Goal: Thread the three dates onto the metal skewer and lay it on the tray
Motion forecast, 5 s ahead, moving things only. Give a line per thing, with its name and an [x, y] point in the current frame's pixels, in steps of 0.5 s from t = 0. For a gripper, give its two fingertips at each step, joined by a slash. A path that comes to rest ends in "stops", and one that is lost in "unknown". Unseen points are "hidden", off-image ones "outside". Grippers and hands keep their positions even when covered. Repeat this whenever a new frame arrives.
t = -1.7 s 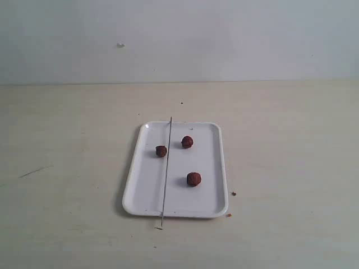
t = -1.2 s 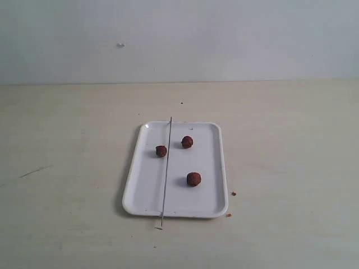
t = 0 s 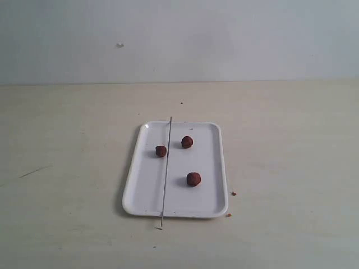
thin metal skewer: [167, 171] [167, 171] [167, 171] [167, 171] [167, 171] [166, 171] [164, 160] [148, 134] [110, 132] [83, 146] [80, 154]
robot's left gripper: outside outside [142, 151]/[143, 151] [156, 173]/[177, 177] [154, 185]/[175, 189] [154, 186]/[174, 189] [162, 188]/[163, 189] [139, 144]/[141, 145] [98, 164]/[98, 165] [55, 159]/[55, 161] [54, 171]/[54, 173]

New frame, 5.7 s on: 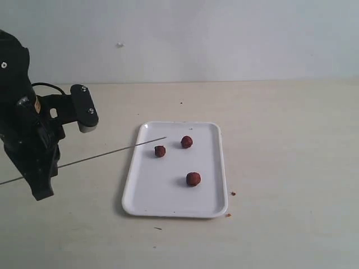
thin metal skewer: [78, 162] [72, 157] [59, 154] [42, 151] [38, 147] [44, 144] [48, 142] [49, 141] [51, 142] [52, 142] [69, 133]
small dark red date: [160, 151] [160, 151] [160, 151] [160, 151] [160, 151] [160, 151] [160, 151] [160, 151] [160, 151] [160, 151] [175, 114]
robot's left gripper: [53, 175]/[53, 177] [48, 173]/[48, 174] [31, 169]/[32, 170] [6, 166]/[7, 167] [9, 166]/[10, 168] [17, 163]/[18, 164] [18, 162]/[19, 163] [20, 161]/[21, 162] [21, 160]/[22, 162] [25, 162]/[26, 164] [43, 164]/[44, 165]
robot's right gripper: outside [240, 85]/[242, 84] [211, 134]/[204, 117] [168, 148]/[164, 127] [144, 129]/[165, 124] [149, 152]/[172, 152] [148, 152]/[170, 153] [149, 150]/[168, 152] [152, 152]/[165, 153] [153, 152]/[164, 153] [174, 107]/[184, 111]

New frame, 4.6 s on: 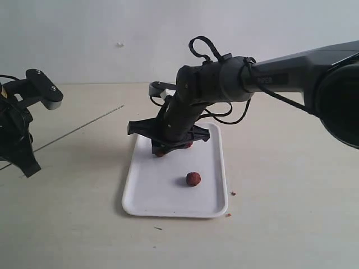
thin metal skewer: [53, 142] [73, 130] [83, 126] [102, 132] [108, 129] [107, 130] [107, 130] [107, 130] [107, 130] [107, 129] [107, 127]
small dark red date: [160, 151] [179, 105] [177, 77] [174, 77] [172, 78] [172, 78] hidden hidden hidden hidden hidden
robot's left gripper: [25, 162]/[26, 164] [56, 151]/[57, 152] [67, 146]/[68, 147] [86, 151]/[87, 152] [92, 148]/[93, 149] [92, 151]/[93, 152] [92, 153]/[92, 154] [92, 150]/[93, 151] stops
robot's right gripper: [153, 152]/[164, 153] [175, 101]/[184, 106] [172, 73]/[179, 80] [169, 72]/[176, 80] [167, 72]/[174, 80] [167, 72]/[174, 80] [166, 65]/[174, 73] [166, 63]/[174, 71] [158, 65]/[166, 72] [162, 63]/[170, 70] [164, 65]/[172, 71]

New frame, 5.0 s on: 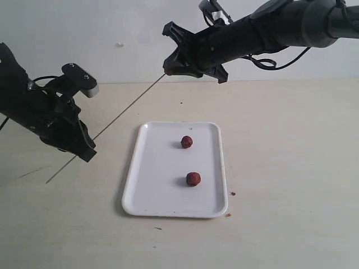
thin metal skewer: [107, 127] [110, 121] [115, 113] [120, 103] [123, 96] [119, 101] [95, 138] [84, 143] [83, 142] [83, 141] [86, 139]
small dark red date: hidden hidden hidden hidden hidden [125, 93] [106, 131] [96, 136] [95, 135] [94, 134] [97, 132]
robot's left gripper: [92, 148]/[93, 149] [99, 141]/[100, 142] [109, 131]/[110, 132] [116, 123]/[117, 124] [118, 114]/[119, 115] [113, 123]/[114, 124] [84, 157]/[85, 158] [72, 160]/[73, 161] [70, 160]/[71, 160] [71, 159]/[72, 159] [75, 157]/[76, 158]
robot's right gripper: [164, 65]/[172, 71] [147, 69]/[156, 75] [131, 73]/[140, 79] [128, 76]/[137, 83] [121, 76]/[140, 88] [135, 64]/[164, 74] [205, 113]/[230, 103] [186, 135]/[212, 127] [175, 144]/[202, 140] [172, 142]/[197, 141] [176, 144]/[196, 143]

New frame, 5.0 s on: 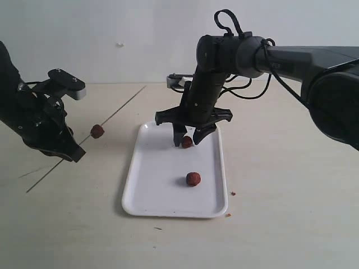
thin metal skewer: [86, 139] [87, 138] [87, 138] [90, 138] [98, 137] [112, 133] [123, 129] [125, 129] [127, 129] [130, 126] [130, 113]
small dark red date: [97, 132] [98, 131] [98, 130] [100, 130] [107, 129] [120, 125] [130, 121] [131, 122] [133, 123] [135, 120] [135, 108]
medium dark red date: [187, 142] [188, 142] [186, 143] [190, 122] [197, 91] hidden hidden hidden hidden hidden hidden
robot's left gripper: [75, 157]/[76, 158] [76, 156]/[77, 157] [77, 156]/[78, 157] [77, 156]/[78, 157] [92, 155]/[93, 155] [105, 154]/[106, 154] [116, 155]/[117, 155] [119, 152]/[120, 152] [121, 151]/[122, 151] [121, 149]/[122, 149] [128, 141]/[129, 142]
robot's right gripper: [176, 144]/[196, 143] [180, 143]/[196, 141] [178, 145]/[194, 144] [181, 139]/[191, 138] [187, 80]/[197, 83] [166, 62]/[176, 68] [163, 61]/[172, 67] [163, 59]/[172, 65] [163, 60]/[173, 66] [163, 63]/[173, 68] [153, 67]/[163, 72]

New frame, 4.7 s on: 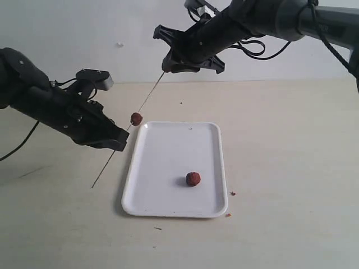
thin metal skewer: [131, 124] [130, 107] [130, 94] [120, 110] [99, 121] [98, 122] [98, 122] [98, 122] [98, 122] [98, 123] [105, 131]
small dark red date: [136, 119] [134, 102] [133, 89] [125, 104] [105, 115] [103, 116] [104, 115] [104, 115] [104, 115] [104, 117] [111, 127]
medium dark red date: hidden hidden [136, 77] [131, 92] [111, 103] [110, 104] [110, 104] [110, 104] [110, 104] [111, 105] [121, 116]
large dark red date: [194, 179] [194, 179] [194, 179] [194, 179] [194, 179] [194, 177] [196, 174] [196, 173] [196, 174] [197, 169] [204, 120]
robot's left gripper: [124, 146]/[125, 146] [130, 131]/[131, 131] [127, 114]/[128, 114] [119, 134]/[120, 134] [93, 141]/[95, 141] [92, 141]/[93, 141] [93, 141]/[94, 141] [93, 140]/[94, 141] [93, 140]/[94, 141] [93, 141]/[94, 141] [94, 155]/[95, 155]
robot's right gripper: [162, 65]/[172, 70] [141, 71]/[151, 76] [122, 72]/[149, 83] [162, 58]/[190, 63] [189, 133]/[216, 129] [170, 178]/[200, 178] [175, 178]/[205, 179] [181, 175]/[207, 174] [187, 177]/[209, 174] [192, 176]/[204, 174] [192, 107]/[203, 109]

